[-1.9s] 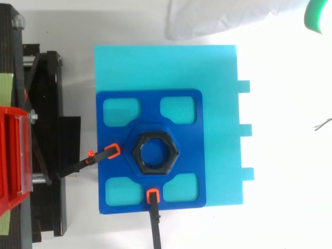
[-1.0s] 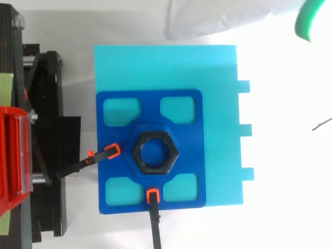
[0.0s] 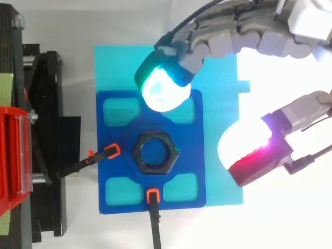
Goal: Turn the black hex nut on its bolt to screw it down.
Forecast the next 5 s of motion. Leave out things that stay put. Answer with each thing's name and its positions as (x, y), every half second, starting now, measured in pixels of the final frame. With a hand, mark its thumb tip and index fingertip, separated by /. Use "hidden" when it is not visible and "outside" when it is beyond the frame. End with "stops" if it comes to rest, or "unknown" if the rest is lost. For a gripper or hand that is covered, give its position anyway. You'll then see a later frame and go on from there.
five-fingered robot hand: (226, 162)/(151, 102) (189, 187)/(130, 127) (151, 212)/(108, 152) (121, 232)/(90, 174) (129, 230)/(104, 174) (132, 227)/(109, 172) (136, 222)/(111, 169) (142, 218)/(115, 166) (147, 205)/(119, 155) (151, 181)/(122, 128) (147, 178)/(115, 119)

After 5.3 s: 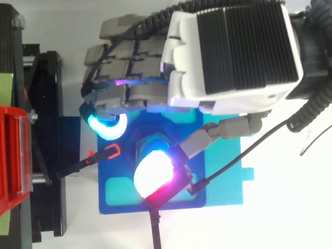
five-fingered robot hand: (140, 193)/(107, 129) (136, 215)/(104, 151) (131, 237)/(102, 172) (140, 230)/(110, 169) (150, 215)/(120, 160) (154, 203)/(122, 149) (161, 176)/(130, 124) (156, 182)/(122, 125) (137, 230)/(100, 161) (136, 241)/(102, 174) (142, 236)/(110, 173)

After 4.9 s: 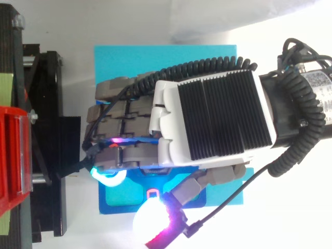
five-fingered robot hand: (140, 240)/(108, 176) (147, 222)/(118, 164) (151, 207)/(120, 153) (161, 182)/(128, 131) (160, 183)/(123, 128) (151, 204)/(113, 143) (144, 228)/(109, 165) (144, 226)/(111, 165) (147, 209)/(116, 153) (156, 189)/(123, 136) (165, 170)/(130, 120)

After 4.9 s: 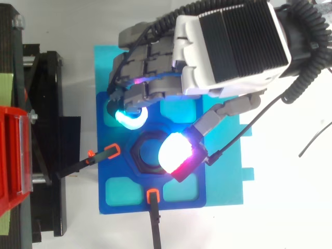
five-fingered robot hand: (165, 169)/(131, 119) (159, 178)/(124, 124) (141, 223)/(105, 161) (136, 238)/(101, 174) (143, 219)/(113, 160) (151, 197)/(119, 142) (159, 174)/(127, 121) (156, 196)/(114, 134) (144, 239)/(97, 169) (146, 248)/(104, 181) (153, 233)/(120, 172)

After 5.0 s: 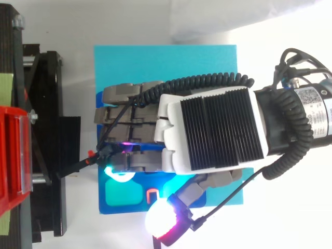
five-fingered robot hand: (153, 233)/(120, 173) (153, 227)/(120, 167) (153, 224)/(119, 163) (160, 210)/(122, 152) (172, 189)/(127, 133) (172, 192)/(123, 134) (161, 224)/(109, 161) (157, 243)/(107, 179) (162, 235)/(115, 172) (163, 231)/(114, 168) (161, 231)/(110, 168)

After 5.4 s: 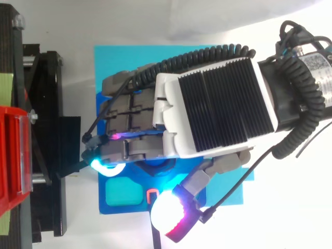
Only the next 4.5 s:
five-fingered robot hand: (159, 230)/(107, 167) (158, 243)/(106, 179) (163, 239)/(114, 176) (166, 233)/(118, 170) (166, 222)/(118, 160) (171, 200)/(122, 140) (166, 210)/(115, 149) (159, 229)/(105, 164) (154, 245)/(98, 184) (156, 248)/(101, 192)

